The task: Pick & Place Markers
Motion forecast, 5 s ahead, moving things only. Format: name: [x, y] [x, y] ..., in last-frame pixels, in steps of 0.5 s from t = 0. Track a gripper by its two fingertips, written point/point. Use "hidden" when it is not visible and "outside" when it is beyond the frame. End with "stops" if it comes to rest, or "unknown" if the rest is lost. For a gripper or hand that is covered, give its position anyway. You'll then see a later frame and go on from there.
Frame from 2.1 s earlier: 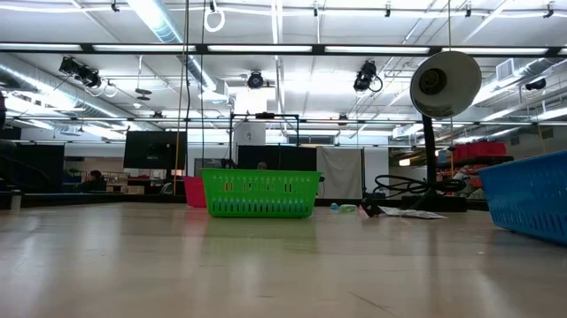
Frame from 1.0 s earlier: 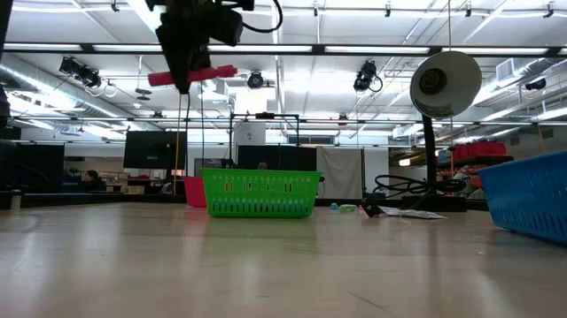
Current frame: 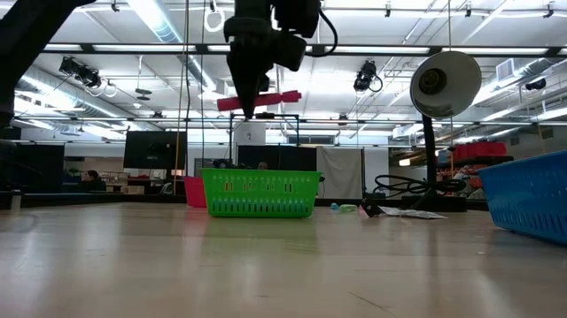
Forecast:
red marker: [259, 100] [267, 125] hidden hidden hidden hidden hidden hidden hidden hidden hidden
robot's left gripper: [246, 114]/[245, 111] [256, 138]/[256, 137] [252, 180]/[252, 179] [256, 198]/[256, 198] [251, 199]/[250, 196] [285, 129]/[288, 119] [311, 29]/[315, 11] outside outside outside outside

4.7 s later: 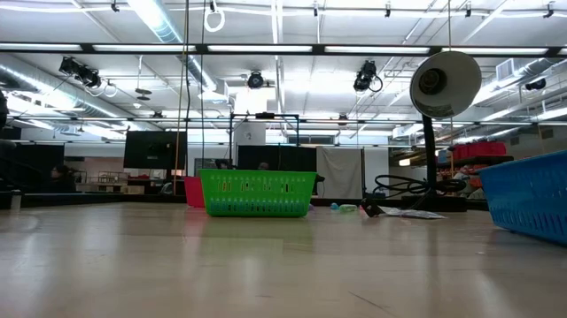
robot's right gripper: outside outside outside outside outside/[295, 20] [296, 51]/[316, 63] [307, 100]/[329, 108] [297, 129]/[321, 135] [291, 157]/[316, 161] [298, 199]/[325, 200] [293, 208]/[315, 208]

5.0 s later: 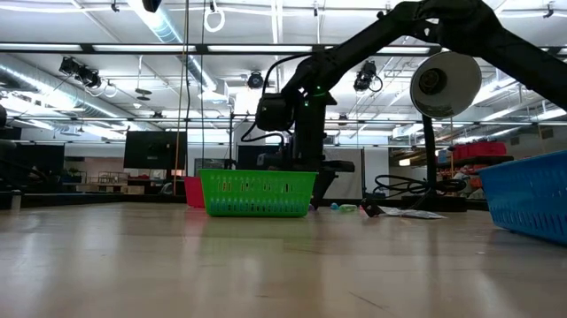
purple marker: [309, 207] [311, 207] [307, 150] [288, 50] hidden hidden hidden hidden hidden hidden hidden
robot's right gripper: [293, 208]/[315, 208] [310, 208]/[311, 208] [306, 154]/[308, 154] [291, 56]/[292, 57] outside outside outside outside outside outside outside

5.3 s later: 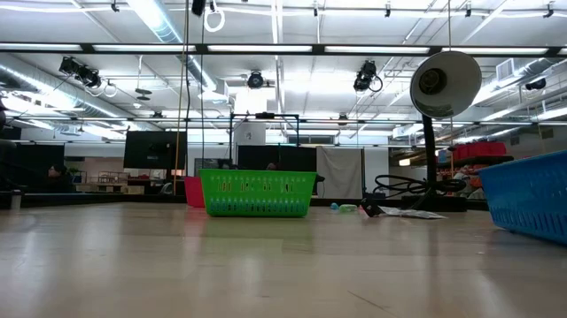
purple marker: hidden [226, 50] [218, 93] [213, 134] hidden hidden hidden hidden hidden hidden hidden
robot's left gripper: outside [231, 52]/[233, 49] [219, 96]/[222, 93] [214, 140]/[218, 138] [209, 170]/[213, 169] [212, 189]/[216, 188] [209, 189]/[226, 186] [222, 180]/[239, 173] [245, 129]/[255, 119] [266, 87]/[266, 71] [276, 17]/[274, 1]

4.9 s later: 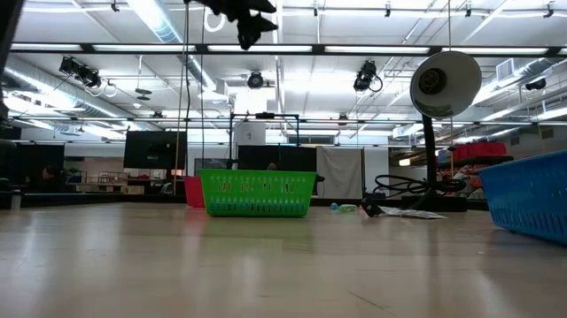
robot's left gripper: [276, 27]/[273, 11] outside outside outside outside outside outside outside stops
robot's right gripper: outside outside outside [299, 22]/[320, 36] [306, 87]/[329, 93] [315, 130]/[339, 131] [315, 165]/[339, 165] [316, 198]/[343, 199] [315, 197]/[341, 199] [320, 198]/[346, 201] [323, 198]/[348, 201]

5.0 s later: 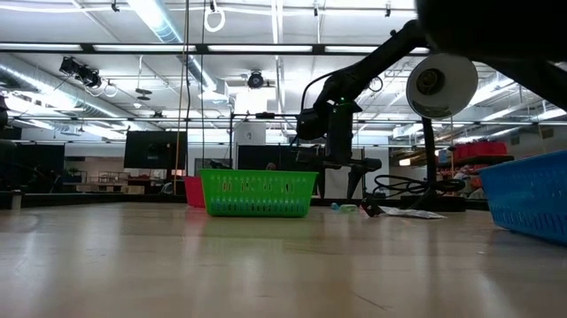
blue marker: [334, 207] [334, 207] [334, 207] [334, 205] [333, 190] [325, 127] [318, 59] hidden hidden hidden hidden
robot's right gripper: [323, 198]/[348, 201] [324, 198]/[349, 201] [323, 207]/[347, 210] [334, 210]/[341, 210] [328, 193]/[329, 193] [315, 146]/[316, 146] [312, 62]/[312, 62] outside outside outside outside

